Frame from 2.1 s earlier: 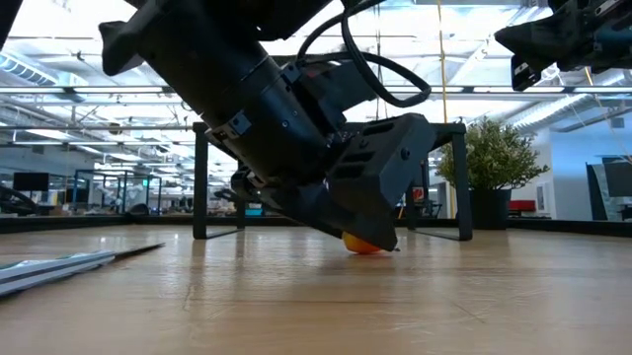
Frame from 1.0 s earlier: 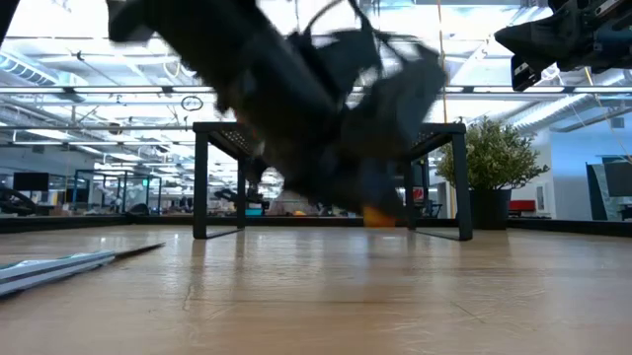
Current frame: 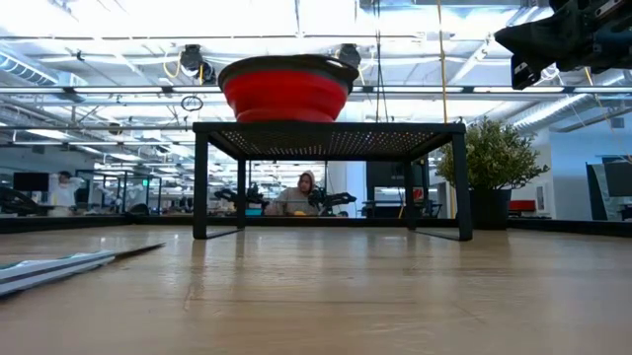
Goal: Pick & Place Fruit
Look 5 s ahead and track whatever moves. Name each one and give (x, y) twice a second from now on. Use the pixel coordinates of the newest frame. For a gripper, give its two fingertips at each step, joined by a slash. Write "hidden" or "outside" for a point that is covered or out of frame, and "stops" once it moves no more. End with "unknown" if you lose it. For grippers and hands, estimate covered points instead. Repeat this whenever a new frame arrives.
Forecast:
robot's left gripper: outside outside outside outside outside (319, 13)/(327, 6) (299, 64)/(306, 57) (284, 76)/(290, 70) (287, 87)/(292, 83) (286, 88)/(296, 82) (282, 20)/(295, 1)

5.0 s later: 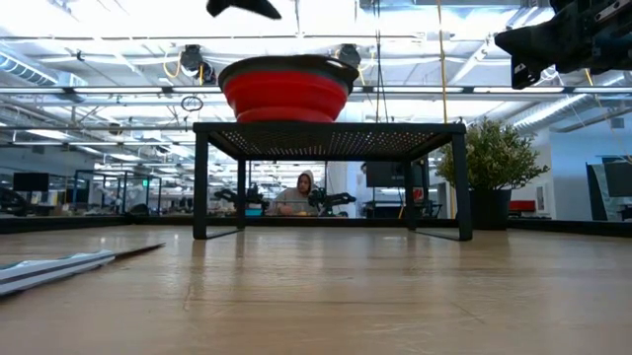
knife in white-green sleeve: (61, 267) (61, 267) (61, 267) (61, 267) (61, 267) (61, 267) (61, 267) (61, 267) (68, 265) (76, 245) (152, 186)
robot's left gripper: (282, 20)/(295, 1) outside outside outside outside/(15, 97) outside/(57, 179) outside/(64, 264) outside outside outside (31, 246)/(44, 243)

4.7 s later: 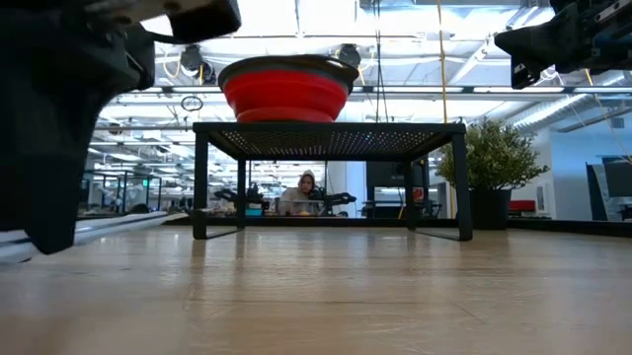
knife in white-green sleeve: (79, 233) (201, 155) (275, 108) hidden hidden hidden hidden hidden hidden hidden hidden
robot's left gripper: (12, 254)/(28, 250) (79, 231)/(94, 225) outside outside outside outside outside outside outside outside outside
robot's right gripper: (494, 55)/(494, 55) (494, 54)/(494, 54) (494, 54)/(494, 54) (503, 44)/(503, 44) (517, 35)/(517, 35) (517, 34)/(517, 34) (517, 35)/(517, 35) outside outside outside outside

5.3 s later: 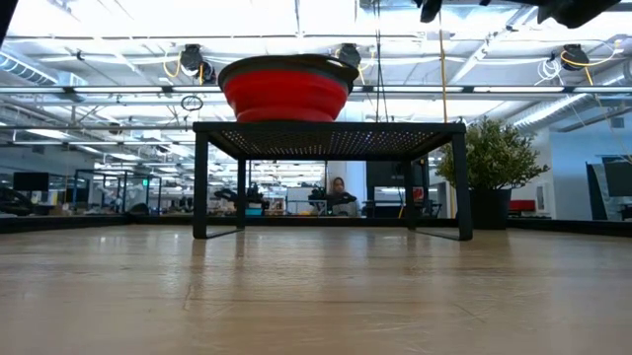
knife in white-green sleeve: hidden hidden hidden hidden hidden (434, 52) (433, 62) (441, 33) (437, 37) (432, 41) (415, 62)
robot's left gripper: outside outside outside outside outside outside outside (211, 7)/(215, 7) (191, 30)/(195, 30) (176, 58)/(180, 56) (171, 79)/(173, 75)
robot's right gripper: outside outside outside outside (400, 28)/(399, 33) (406, 60)/(406, 65) (405, 77)/(406, 81) (409, 50)/(409, 54) (406, 53)/(405, 58) (403, 56)/(403, 60) (386, 85)/(387, 89)

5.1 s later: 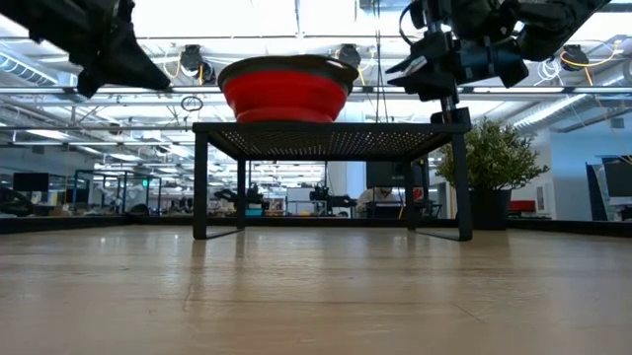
knife in white-green sleeve: (411, 67) (433, 78) (433, 99) (433, 112) (431, 117) (431, 118) (426, 118) (423, 117) stops
robot's left gripper: (170, 86)/(171, 82) (167, 112)/(168, 107) (170, 111)/(172, 106) (172, 112)/(173, 108) (174, 110)/(175, 105) (174, 110)/(175, 105) (173, 110)/(174, 105) (177, 100)/(178, 95) (181, 91)/(182, 86) (183, 86)/(184, 80) (183, 86)/(184, 80)
robot's right gripper: (383, 88)/(384, 92) (409, 95)/(410, 99) (408, 117)/(409, 121) (406, 127)/(408, 132) (404, 133)/(406, 138) (402, 134)/(407, 142) (400, 137)/(405, 146) (400, 99)/(401, 104) (458, 97)/(458, 97) (464, 121)/(464, 121) (440, 132)/(440, 132)

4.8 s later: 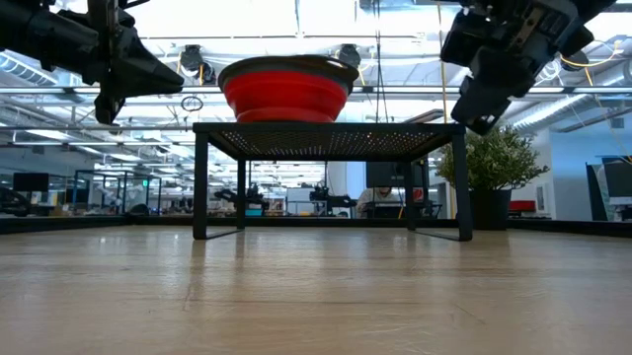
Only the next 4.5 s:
knife in white-green sleeve: (423, 117) (415, 118) (395, 118) (389, 117) stops
robot's left gripper: (183, 86)/(184, 80) (183, 86)/(184, 80) (183, 87)/(184, 81) (183, 87)/(184, 81) (183, 86)/(184, 81) (183, 86)/(184, 80) (182, 88)/(182, 84) (175, 103)/(175, 100) stops
robot's right gripper: (450, 132)/(450, 132) (435, 136)/(435, 136) (414, 131)/(414, 131) (401, 127)/(401, 127) (410, 75)/(410, 75) (419, 62)/(417, 68) (393, 68)/(395, 71) (397, 91)/(397, 92) (395, 100)/(395, 100) (380, 88)/(392, 99)

